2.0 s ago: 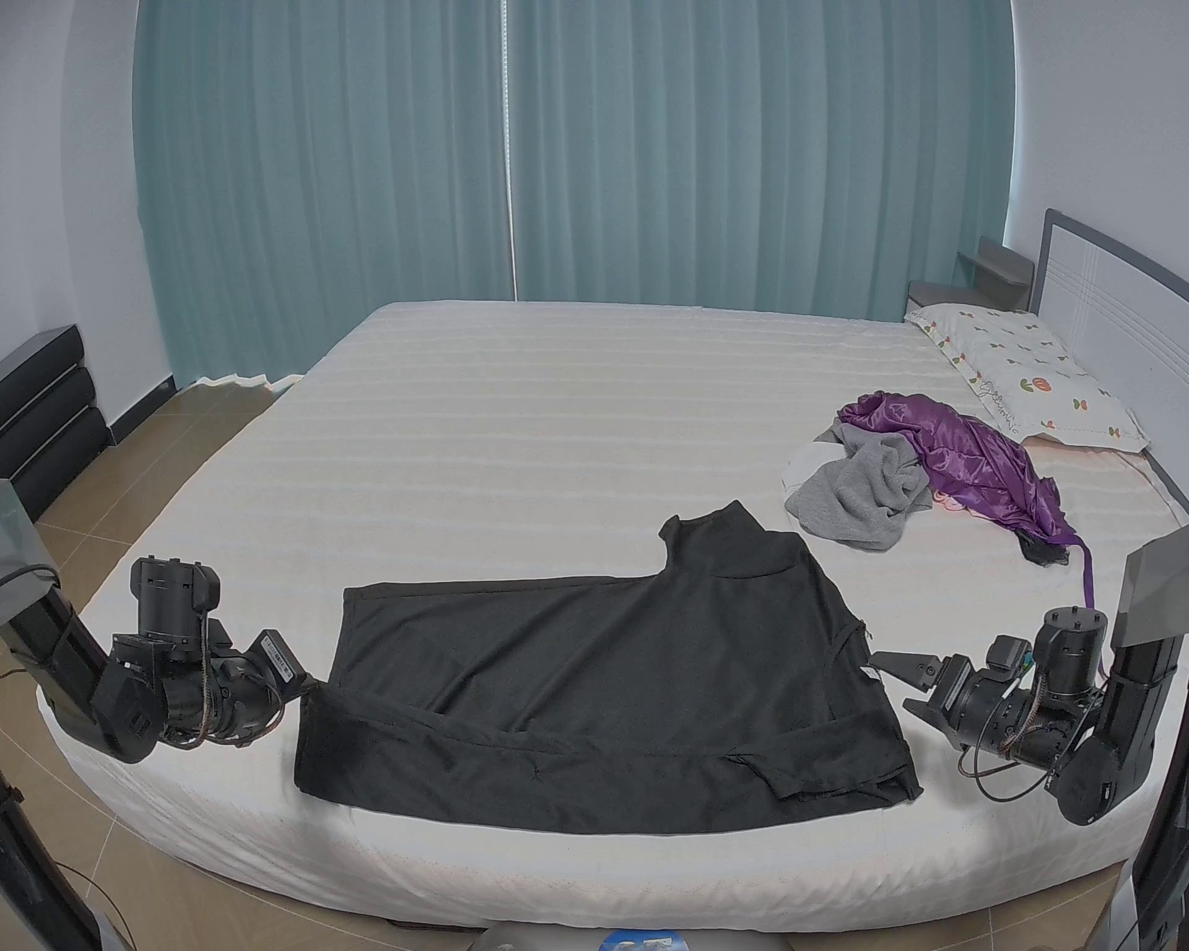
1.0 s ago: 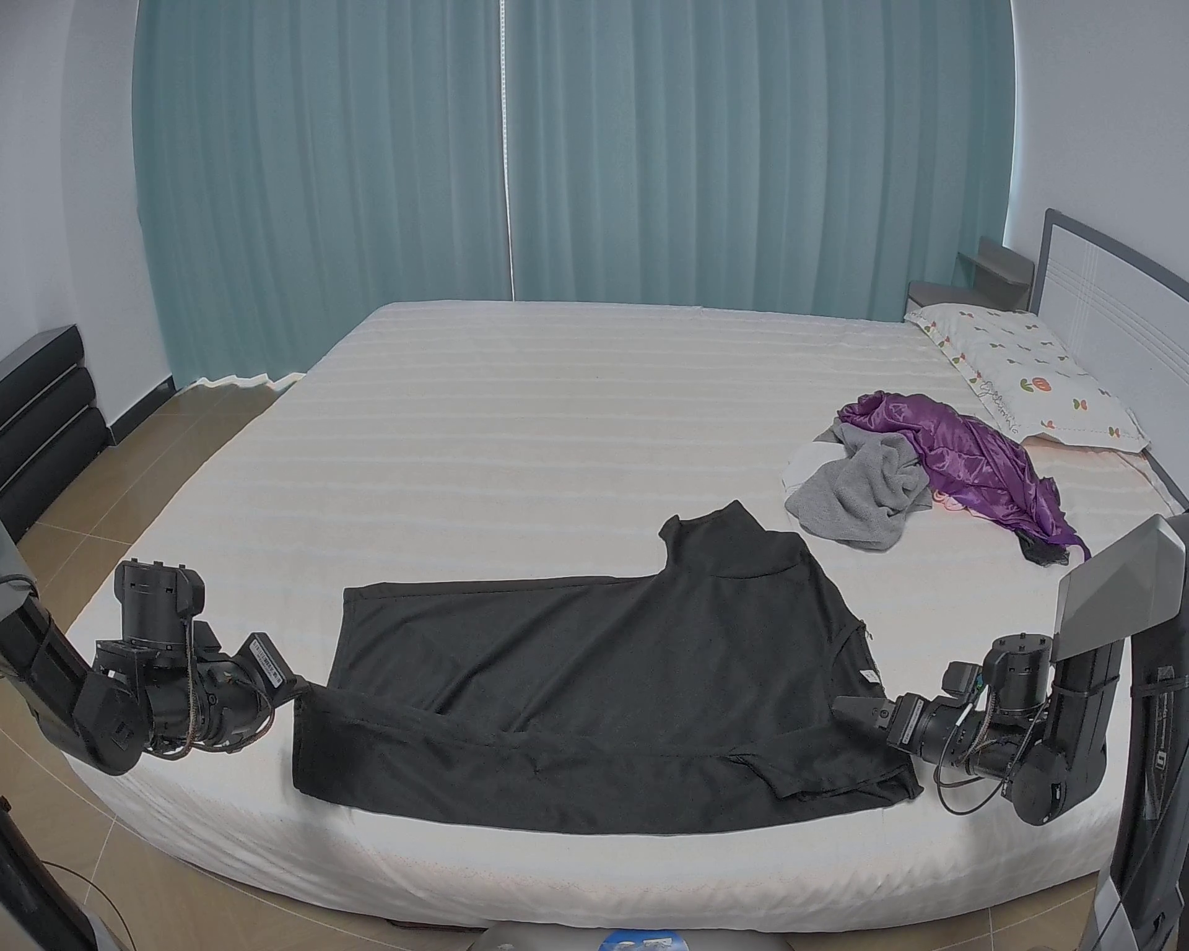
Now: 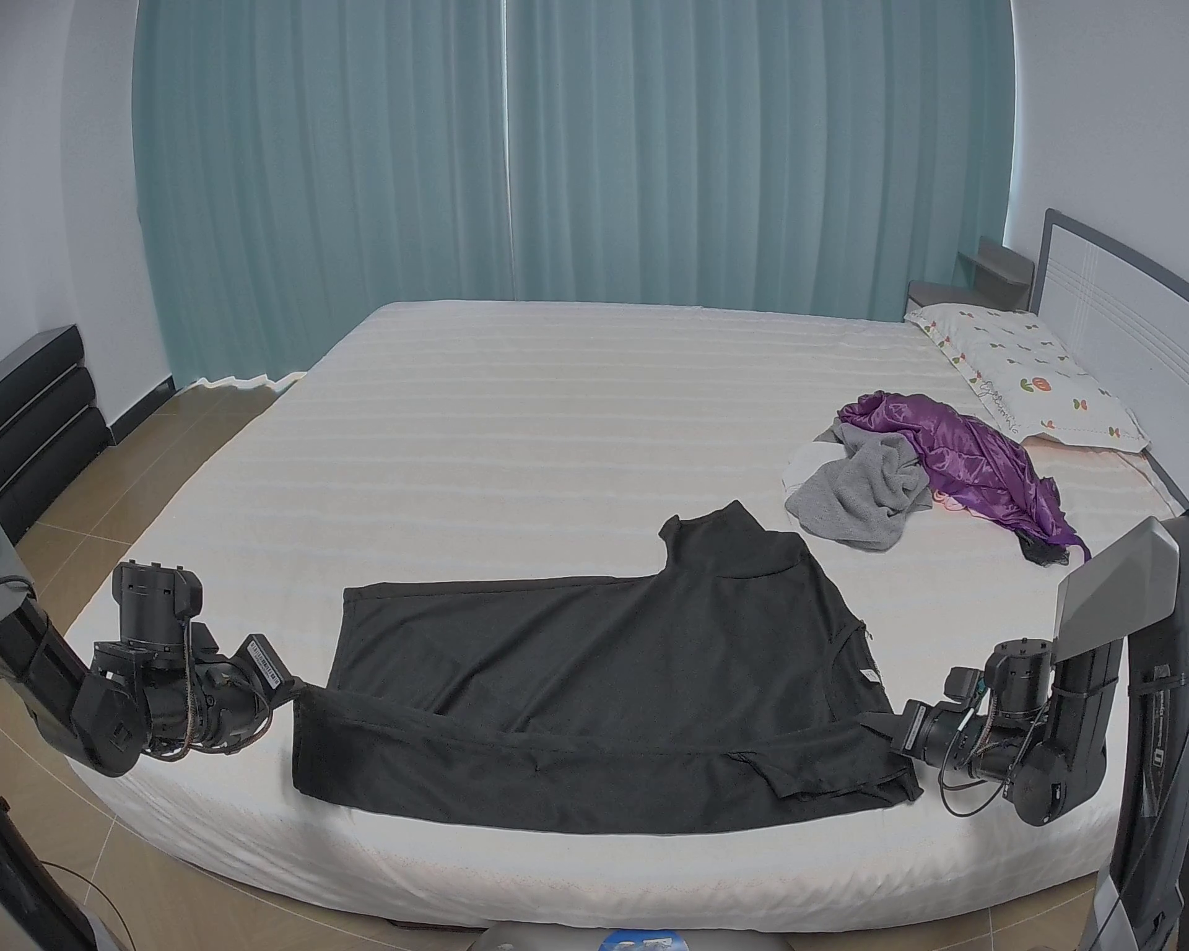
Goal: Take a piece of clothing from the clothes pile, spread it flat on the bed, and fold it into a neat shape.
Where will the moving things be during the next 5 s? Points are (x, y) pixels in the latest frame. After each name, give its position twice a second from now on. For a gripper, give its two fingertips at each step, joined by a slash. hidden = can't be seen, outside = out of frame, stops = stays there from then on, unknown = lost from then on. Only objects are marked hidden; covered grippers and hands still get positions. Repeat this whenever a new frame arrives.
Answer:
robot's left gripper: (298, 687)/(301, 683) (289, 683)/(292, 679) (270, 692)/(272, 688) (261, 708)/(263, 704) (260, 713)/(262, 710) (277, 697)/(280, 693) (299, 695)/(302, 692) (315, 697)/(317, 694) (293, 726)/(338, 666) (289, 735)/(329, 669) (289, 740)/(328, 674)
robot's right gripper: (866, 719)/(869, 720) (891, 723)/(893, 725) (915, 705)/(917, 706) (923, 715)/(925, 716) (926, 714)/(928, 715) (903, 688)/(905, 690) (880, 681)/(883, 683) (865, 685)/(872, 689) (862, 647)/(904, 682) (856, 679)/(900, 732) (850, 698)/(896, 751)

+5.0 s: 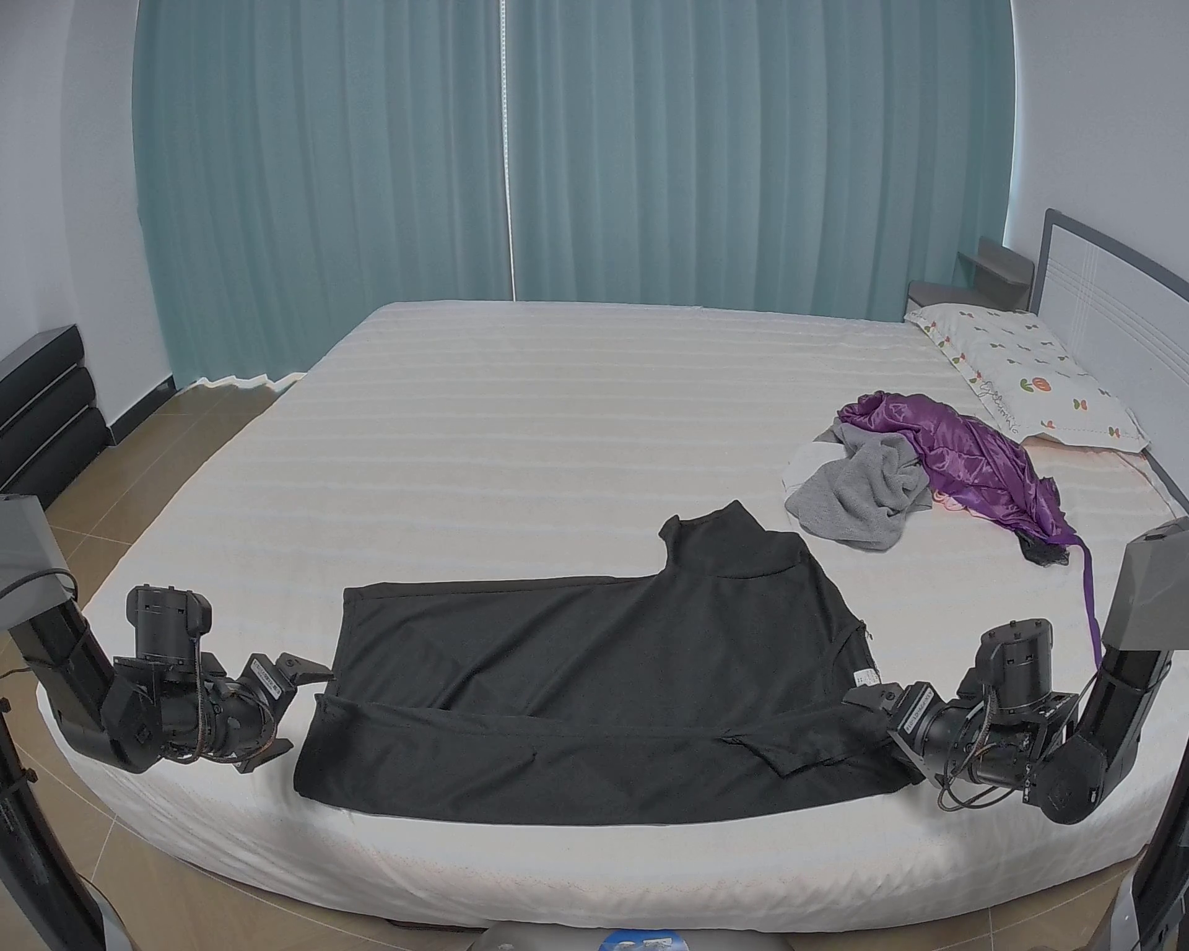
robot's right gripper: (850, 698)/(896, 751) (837, 697)/(883, 750) (866, 727)/(869, 730) (868, 726)/(874, 734) (838, 688)/(880, 747) (861, 723)/(863, 726) (861, 721)/(864, 724) (860, 726)/(862, 730) (844, 761)/(890, 799) (855, 693)/(907, 742) (838, 687)/(893, 730)

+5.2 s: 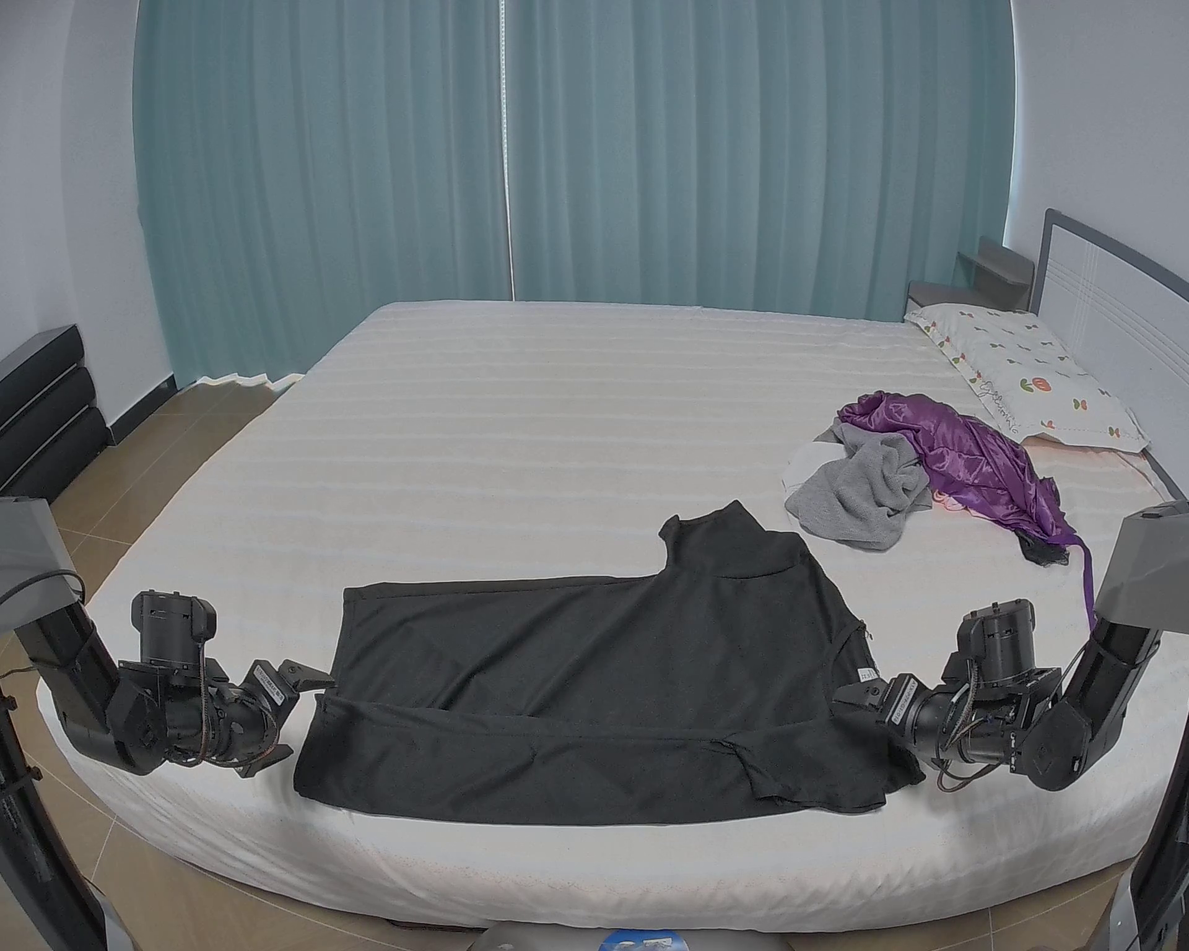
robot's left gripper: (290, 746)/(330, 681) (290, 747)/(330, 682) (290, 747)/(330, 682) (290, 744)/(330, 679) (291, 745)/(331, 680) (291, 745)/(331, 680) (286, 719)/(327, 653) (295, 627)/(336, 564) (328, 595)/(372, 545) (337, 615)/(381, 567) (331, 617)/(375, 569)
robot's right gripper: (839, 697)/(894, 739) (874, 712)/(878, 714) (882, 700)/(885, 703) (868, 680)/(904, 721) (885, 657)/(920, 718) (885, 664)/(920, 724) (883, 665)/(918, 726) (879, 670)/(914, 730) stops

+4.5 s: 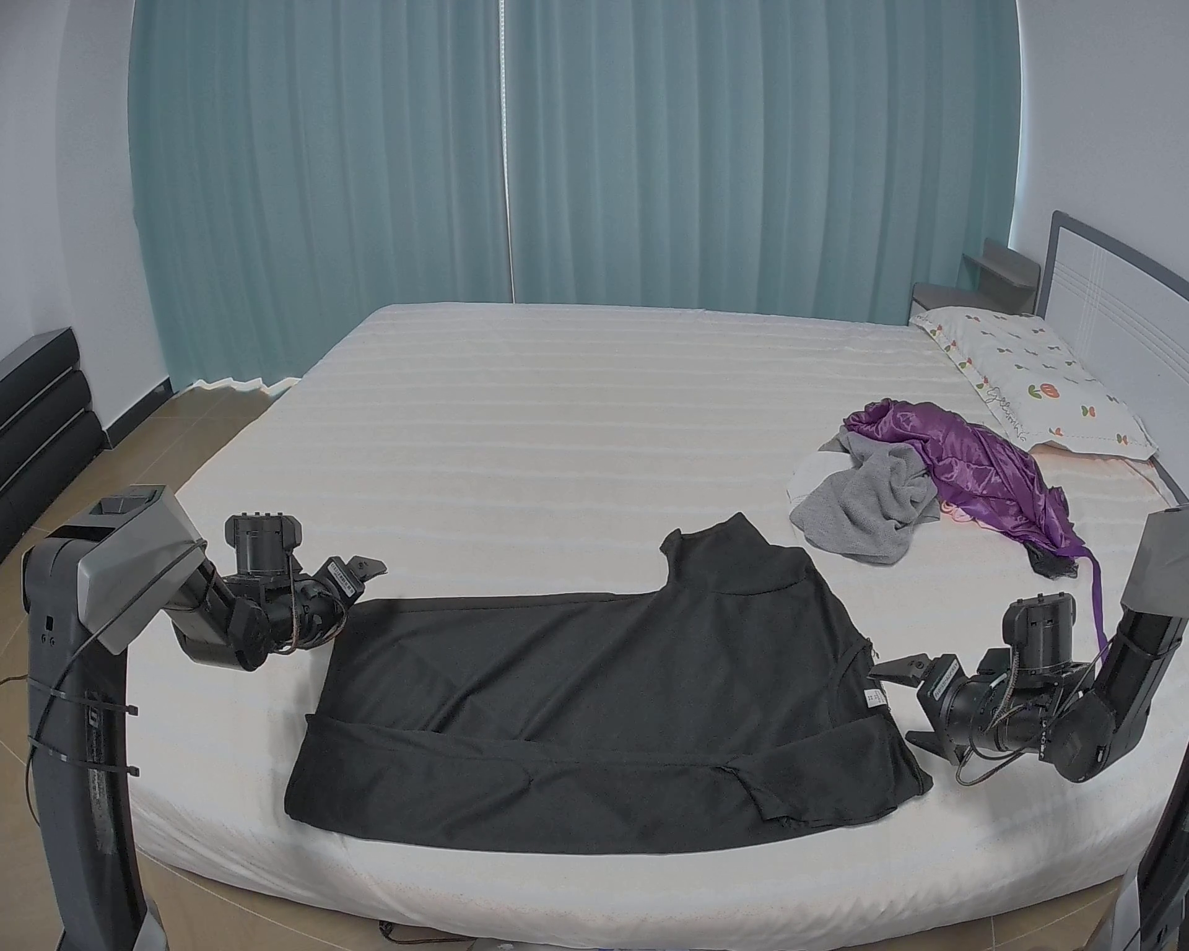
robot's left gripper: (337, 615)/(381, 567) (331, 617)/(375, 569) (343, 591)/(345, 588) (330, 576)/(332, 573) (321, 572)/(323, 569) (317, 571)/(319, 568) (318, 578)/(320, 575) (319, 580)/(321, 577) (320, 575)/(322, 572) (311, 560)/(314, 557) (302, 552)/(304, 549)
robot's right gripper: (874, 674)/(909, 735) (874, 676)/(909, 736) (875, 670)/(909, 730) (875, 671)/(909, 731) (864, 644)/(899, 703) (827, 558)/(871, 611) (780, 537)/(833, 571) (784, 547)/(818, 568) (807, 548)/(810, 550) (824, 519)/(827, 522) (838, 521)/(840, 524)

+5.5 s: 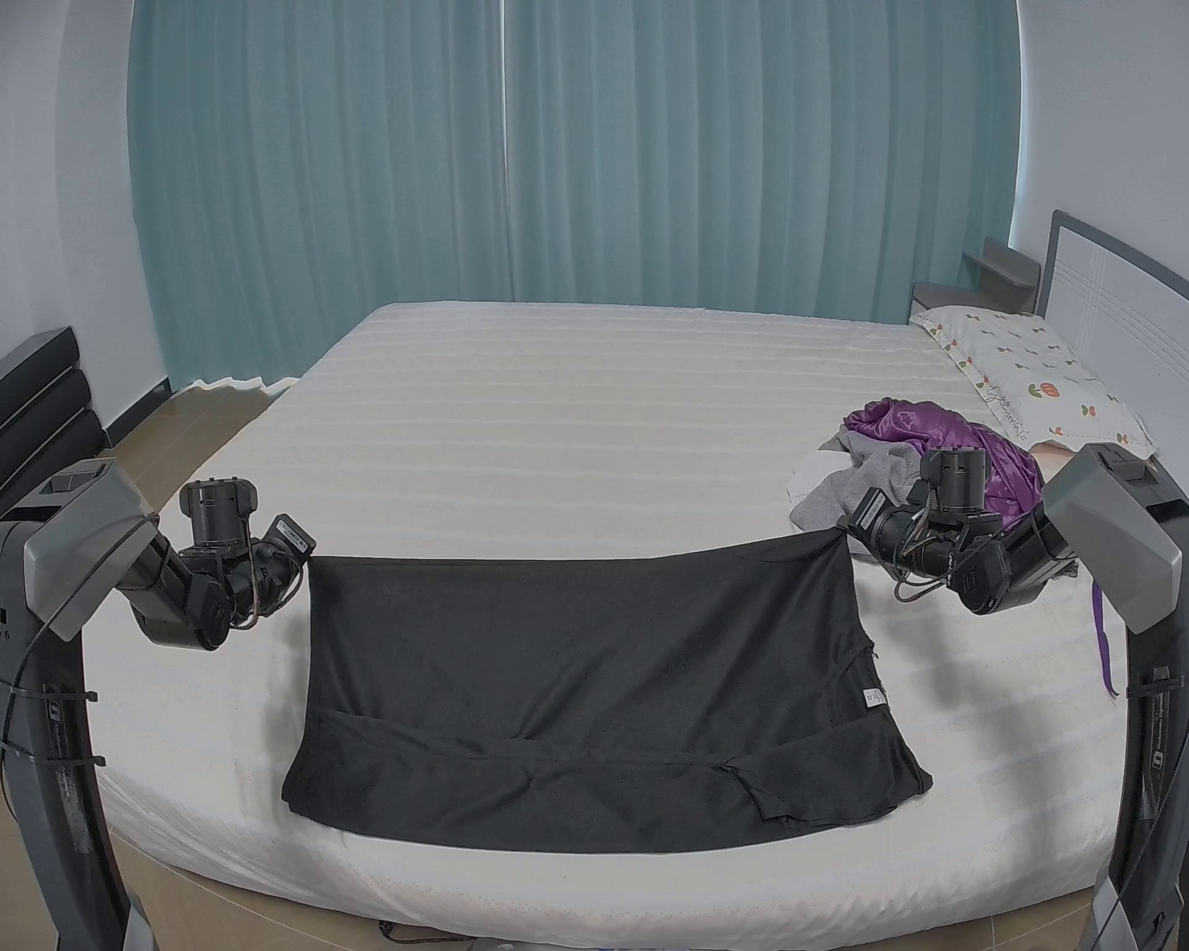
black T-shirt: (604, 693) (600, 695) (600, 700) (602, 717) (607, 739) stops
robot's left gripper: (303, 552)/(305, 548) (297, 541)/(299, 538) (296, 547)/(298, 544) (296, 577)/(298, 573) (296, 627)/(298, 624) (303, 666)/(305, 663) (299, 671)/(302, 668) (294, 695)/(313, 676) (290, 655)/(336, 601) (316, 655)/(356, 614) (320, 644)/(323, 641)
robot's right gripper: (844, 525)/(847, 527) (840, 534)/(842, 537) (839, 546)/(842, 548) (862, 583)/(864, 585) (872, 639)/(875, 641) (878, 673)/(881, 676) (882, 682)/(884, 684) (860, 683)/(897, 704) (858, 607)/(894, 655) (861, 612)/(891, 663) (858, 617)/(889, 668)

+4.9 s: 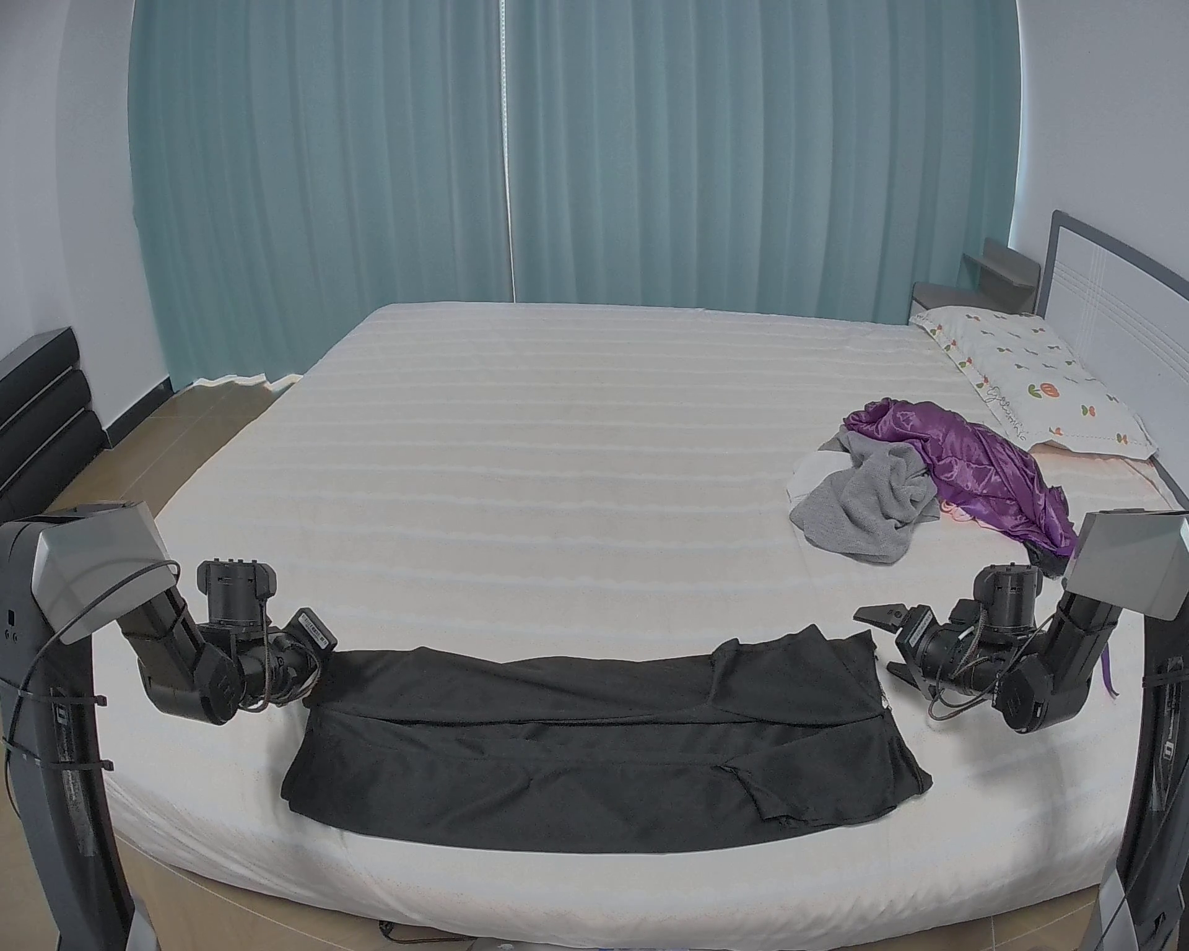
black T-shirt: (609, 745) (606, 743) (606, 743) (606, 743) (607, 745) (607, 745) (607, 711) stops
robot's left gripper: (328, 648)/(331, 645) (308, 638)/(310, 635) (309, 638)/(311, 635) (309, 638)/(312, 635) (309, 642)/(317, 632) (284, 661)/(321, 597) (287, 725)/(325, 660) (289, 769)/(336, 710) (307, 742)/(315, 733) stops
robot's right gripper: (858, 616)/(890, 667) (856, 618)/(888, 669) (851, 607)/(885, 657) (864, 626)/(867, 630) (862, 620)/(875, 639) (879, 607)/(911, 665) (895, 636)/(922, 702) (894, 664)/(923, 728) (891, 697)/(926, 758) (853, 721)/(893, 776) (857, 725)/(868, 739)

